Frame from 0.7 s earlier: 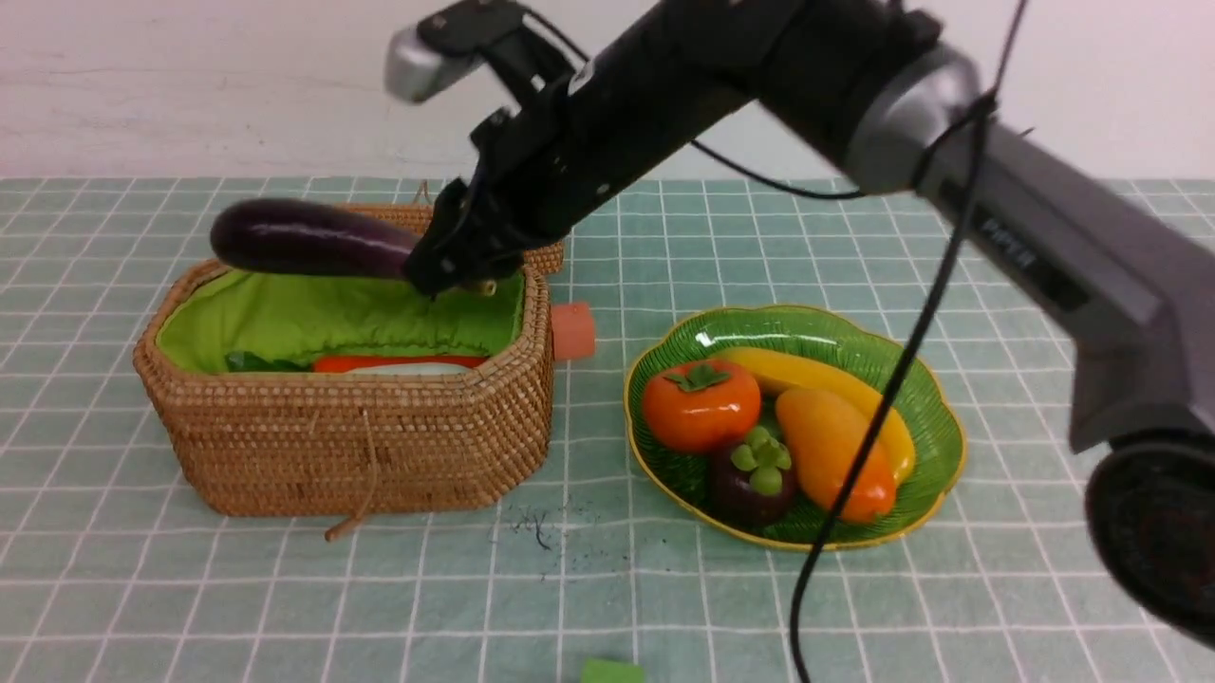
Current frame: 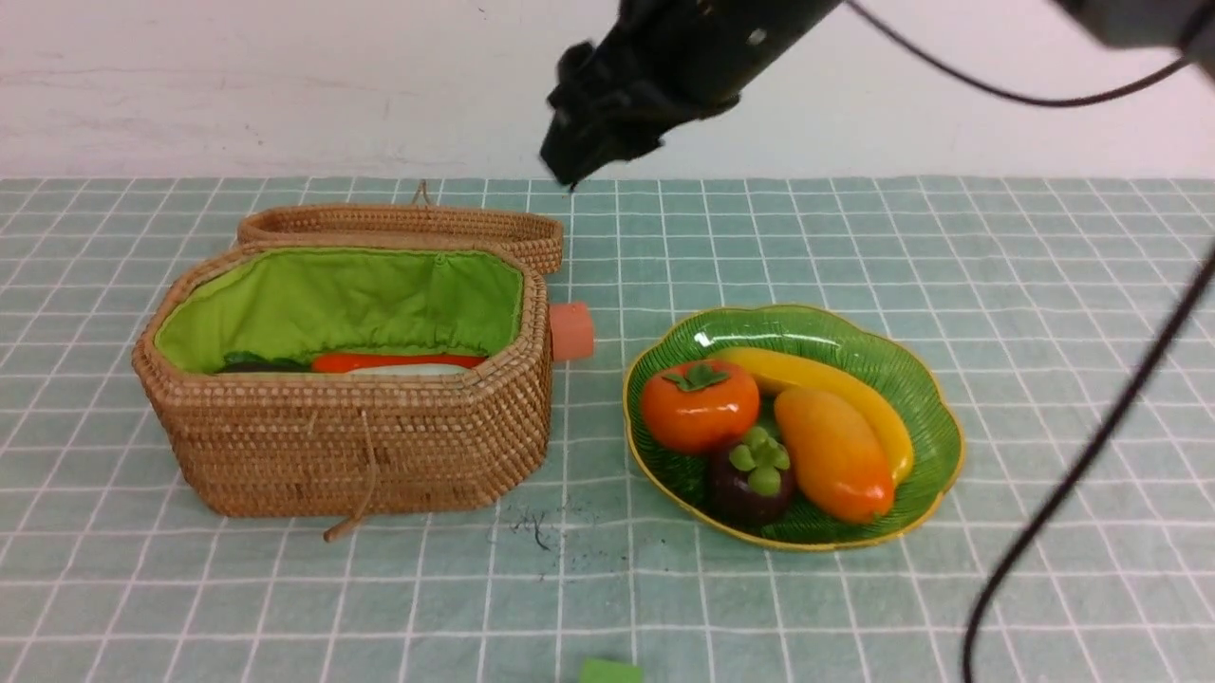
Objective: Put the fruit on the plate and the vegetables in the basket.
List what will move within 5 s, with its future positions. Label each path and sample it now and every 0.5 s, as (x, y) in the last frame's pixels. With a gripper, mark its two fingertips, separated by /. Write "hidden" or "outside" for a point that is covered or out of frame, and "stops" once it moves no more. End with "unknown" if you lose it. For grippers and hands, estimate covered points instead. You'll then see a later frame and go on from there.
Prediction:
robot's right gripper: (556, 167)/(608, 140) (1044, 388)/(1045, 388) (1180, 617)/(1183, 615) outside outside outside stops

